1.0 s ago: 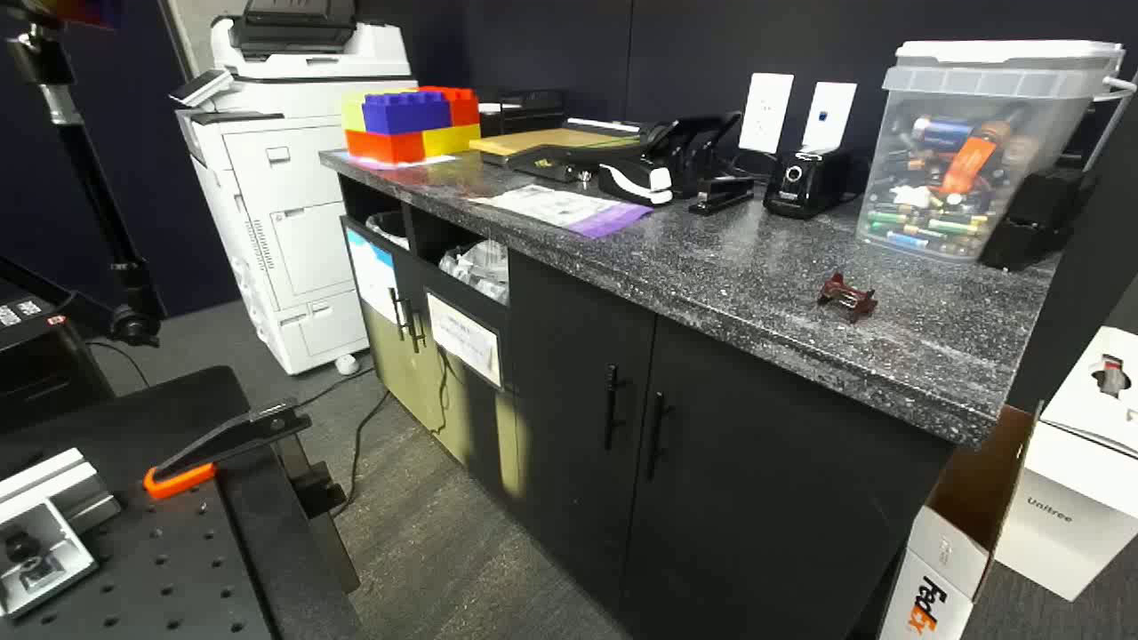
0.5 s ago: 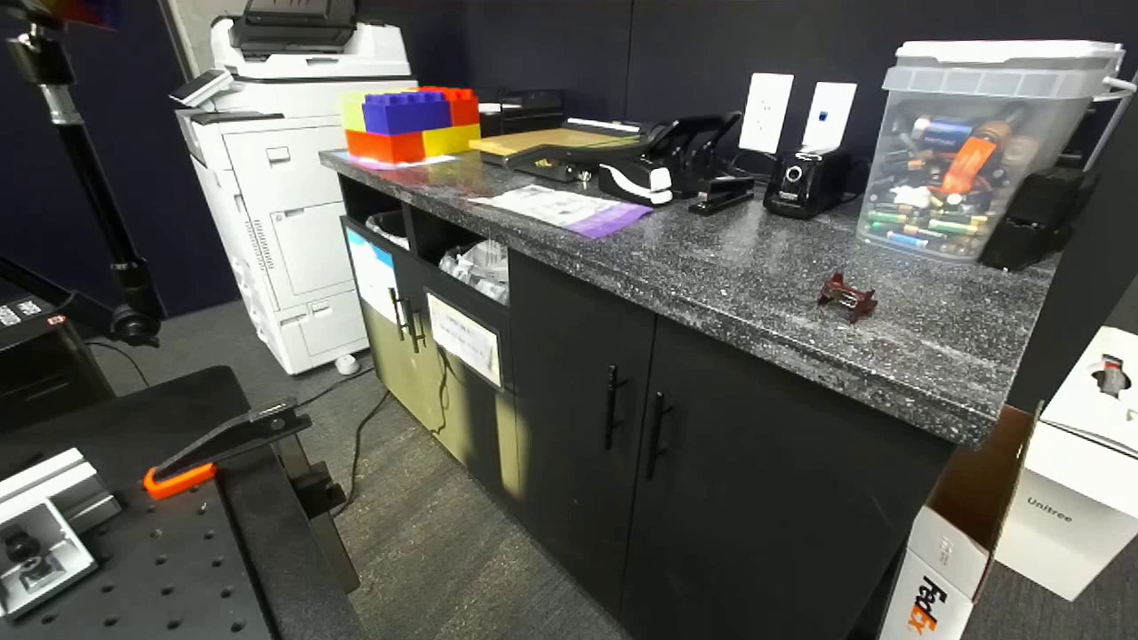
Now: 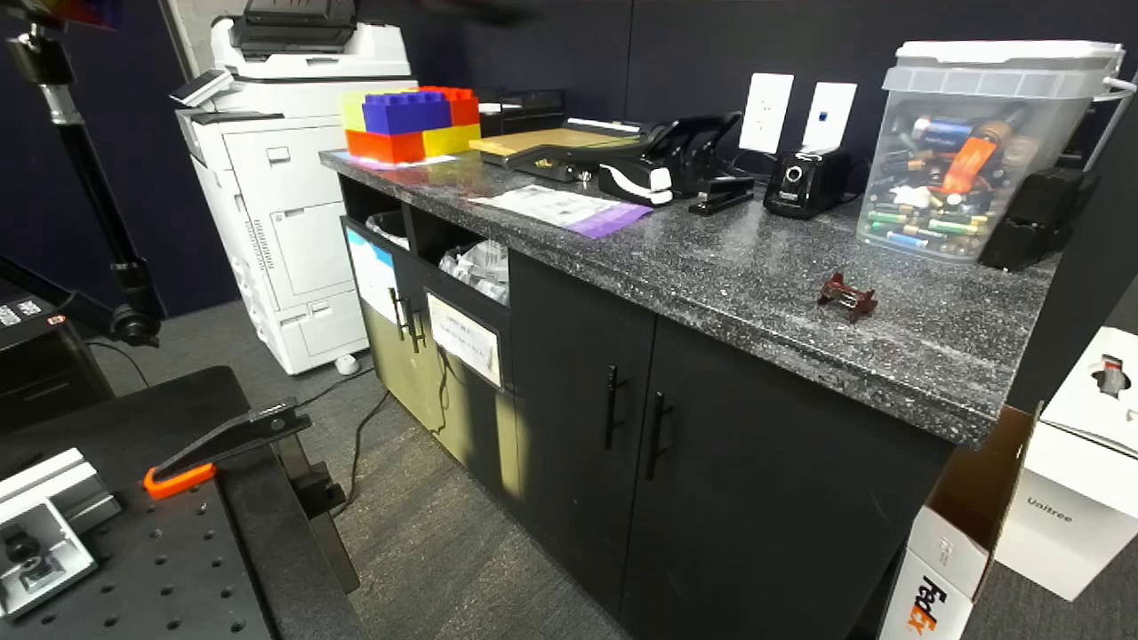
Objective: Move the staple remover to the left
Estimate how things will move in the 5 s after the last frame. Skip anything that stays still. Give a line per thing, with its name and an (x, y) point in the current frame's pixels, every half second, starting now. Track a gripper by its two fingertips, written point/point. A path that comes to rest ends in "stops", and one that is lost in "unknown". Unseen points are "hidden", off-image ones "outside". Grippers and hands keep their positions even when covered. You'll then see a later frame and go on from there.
dark red staple remover: (846, 297) (846, 297) (846, 297) (846, 297) (846, 297) (843, 291) (846, 290) (841, 273) (775, 227) (734, 233) (693, 240)
black two-finger gripper: outside outside outside (838, 259)/(960, 299) (770, 281)/(843, 316) (775, 278)/(844, 307) (805, 281)/(868, 302) (824, 281)/(857, 294) (763, 235)/(789, 244) (721, 241)/(747, 250) (679, 246)/(706, 256)

